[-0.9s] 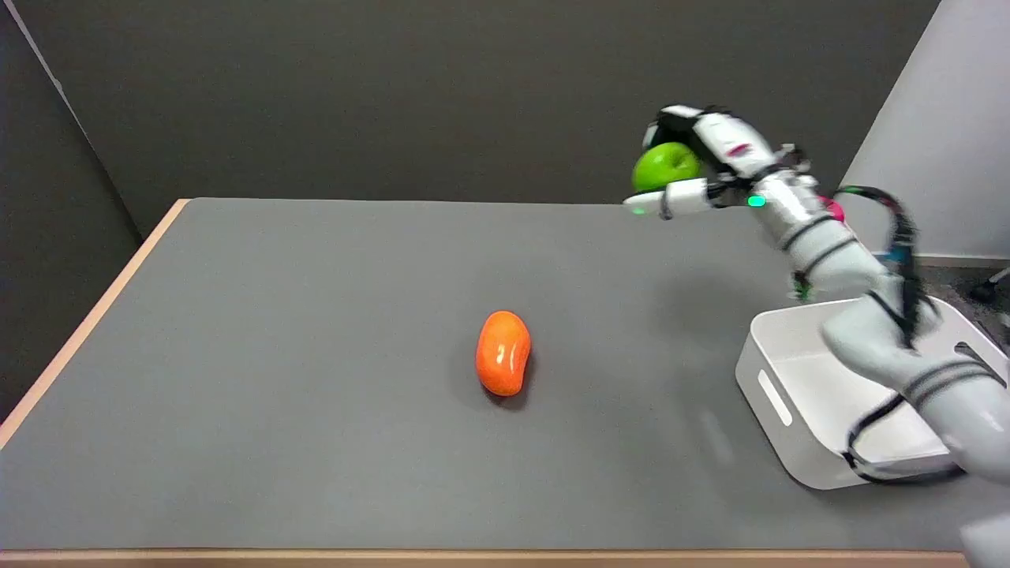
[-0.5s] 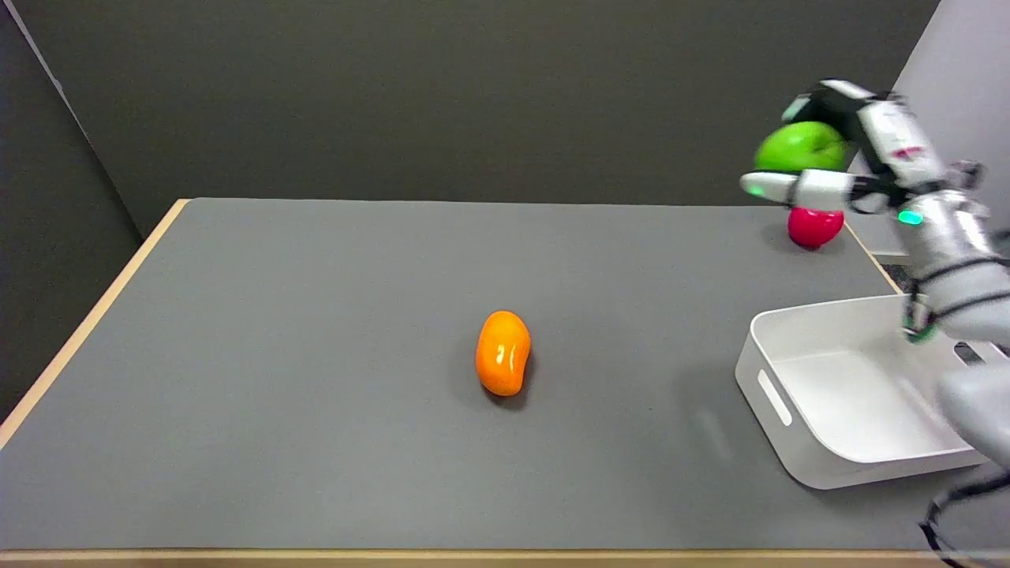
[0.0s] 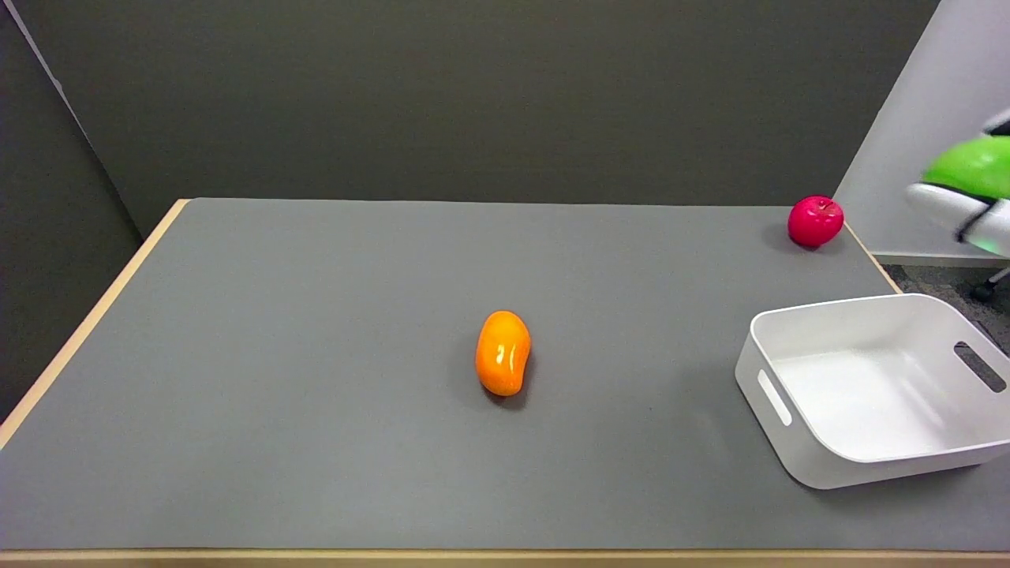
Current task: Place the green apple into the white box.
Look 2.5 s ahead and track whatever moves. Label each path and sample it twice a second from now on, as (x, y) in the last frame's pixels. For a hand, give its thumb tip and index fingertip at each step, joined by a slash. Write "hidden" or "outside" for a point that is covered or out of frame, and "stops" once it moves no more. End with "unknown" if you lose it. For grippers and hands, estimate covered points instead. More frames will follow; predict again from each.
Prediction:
green apple: (975, 177) (1008, 267) (975, 302) (911, 345) (857, 358) (838, 355)
white robot hand: (911, 194)/(985, 129) (971, 275)/(1008, 219) (923, 312)/(968, 256) (907, 331)/(976, 277) (940, 308)/(1008, 262) (949, 271)/(1008, 234)

